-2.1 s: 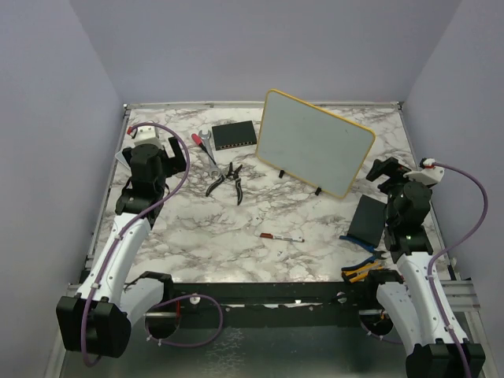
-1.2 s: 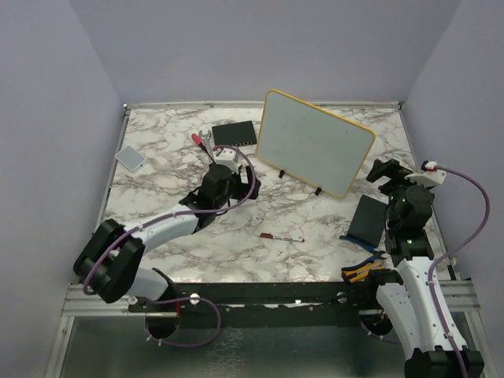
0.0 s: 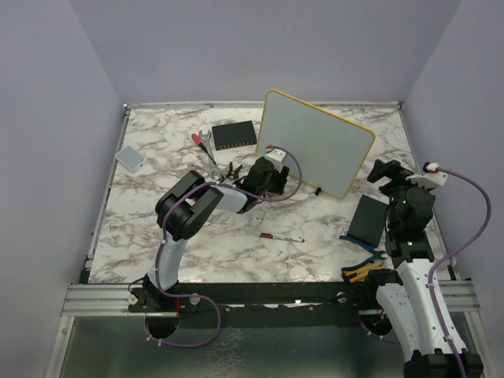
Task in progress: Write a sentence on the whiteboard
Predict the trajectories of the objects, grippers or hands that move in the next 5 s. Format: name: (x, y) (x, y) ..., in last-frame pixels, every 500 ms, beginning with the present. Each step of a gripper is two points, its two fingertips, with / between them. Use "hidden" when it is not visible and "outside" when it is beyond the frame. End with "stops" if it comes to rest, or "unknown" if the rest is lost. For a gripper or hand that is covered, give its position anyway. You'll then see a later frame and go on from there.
yellow-framed whiteboard: (313, 143) (313, 143) (312, 143) (308, 145) (296, 150) (292, 151) stops
robot's left gripper: (273, 174)/(286, 180) (277, 173)/(283, 176) (280, 173)/(283, 175) (277, 177)/(278, 177) (269, 186)/(270, 186) (269, 190)/(271, 190) (268, 192)/(272, 192) (256, 204)/(270, 205) (261, 213)/(280, 224) (273, 226)/(287, 243) (286, 238)/(290, 243)

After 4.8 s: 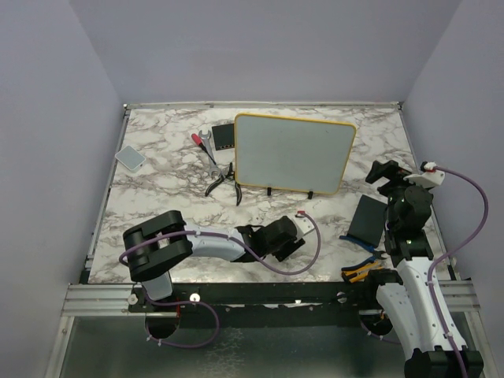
white marker: hidden hidden (284, 204) (281, 216) (280, 224) hidden hidden (282, 215) (277, 210) stops
red marker cap: hidden hidden (266, 216) (261, 225) (258, 232) (258, 232) (258, 232) (262, 219) (259, 213) stops
robot's left gripper: (282, 236)/(290, 248) (287, 238)/(287, 238) (298, 214)/(298, 214) (284, 219)/(284, 219) (285, 227)/(285, 227) (285, 227)/(285, 227) (285, 228)/(285, 228) (274, 205)/(283, 231) (252, 191)/(262, 215) (258, 209)/(261, 219) (260, 217)/(260, 219)
robot's right gripper: (377, 161)/(403, 174) (373, 162)/(399, 174) (349, 172)/(371, 177) (308, 209)/(313, 209) (294, 220)/(295, 219) (288, 225)/(288, 224) (286, 226)/(286, 226) (286, 217)/(287, 217) (284, 207)/(285, 206) (285, 211)/(285, 210) (284, 211)/(284, 210)

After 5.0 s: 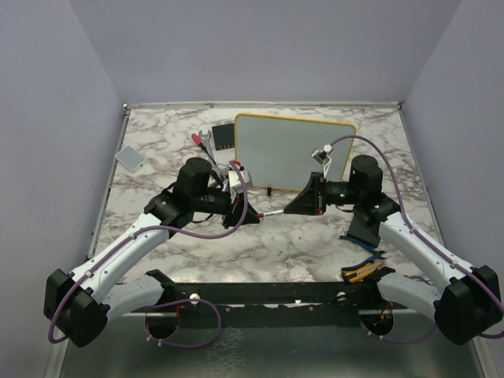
white marker: (277, 212) (278, 212) (279, 211) (279, 211) (283, 210) (292, 200) (301, 191) (304, 188) (304, 187) (305, 179) (287, 175)
red marker cap: (258, 216) (258, 216) (259, 215) (260, 214) (259, 214) (253, 208) hidden hidden hidden (269, 239) (269, 239)
robot's left gripper: (260, 217)/(260, 219) (260, 217)/(260, 219) (260, 218)/(260, 219) (263, 215)/(264, 217) (260, 216)/(260, 218) (254, 211)/(255, 213) (259, 216)/(260, 217) (265, 234)/(267, 235) (264, 234)/(271, 238) (250, 197)/(265, 203) (218, 147)/(235, 149)
robot's right gripper: (284, 211)/(284, 210) (284, 212)/(285, 211) (285, 212)/(285, 211) (292, 211)/(292, 210) (299, 209)/(299, 208) (309, 202)/(309, 201) (317, 192)/(318, 191) (316, 192)/(317, 191) (316, 191)/(317, 190) (317, 186)/(318, 185) (297, 182)/(299, 181)

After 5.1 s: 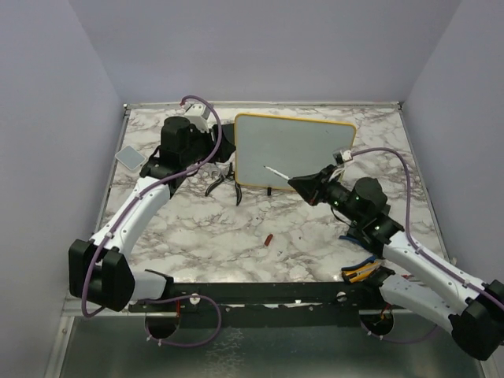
white marker: (280, 174) (266, 154) (257, 144) (256, 140) (256, 138) (256, 139) (256, 144) (257, 145) (262, 142) (262, 142) (257, 142)
robot's left gripper: (219, 144)/(235, 147) (228, 151)/(240, 153) (233, 151)/(239, 152) stops
robot's right gripper: (291, 179)/(292, 178) (273, 158)/(274, 157) (263, 151)/(265, 150) (261, 145)/(263, 145) (261, 144)/(263, 143) (262, 145)/(264, 144) (262, 149)/(264, 149) (258, 153)/(260, 152) (267, 148)/(269, 148) (266, 149)/(268, 149) (262, 148)/(264, 147)

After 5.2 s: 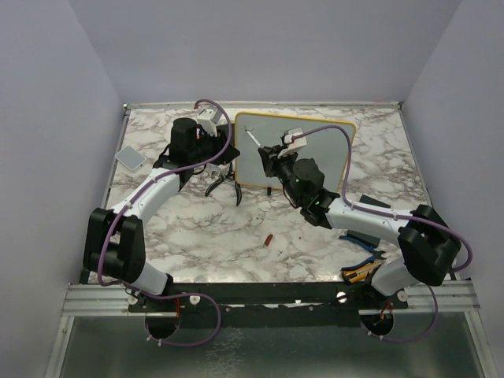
white marker: (256, 142) (256, 143) (256, 149) (256, 155) (261, 152) (263, 148) (262, 147) (261, 150) (262, 152) (264, 151) (264, 149)
robot's left gripper: (234, 151)/(239, 152) (234, 151)/(239, 152) (234, 150)/(239, 151) (234, 149)/(239, 151) (231, 148)/(238, 150) (226, 148)/(235, 150) (225, 147)/(234, 149) (223, 146)/(232, 148) stops
robot's right gripper: (261, 148)/(263, 147) (261, 148)/(263, 147) (262, 155)/(264, 154) (259, 160)/(261, 159) (265, 157)/(267, 156) (268, 155)/(270, 154) (266, 153)/(268, 153) (265, 155)/(266, 154) (266, 158)/(268, 158) (269, 156)/(271, 155) (269, 155)/(271, 155)

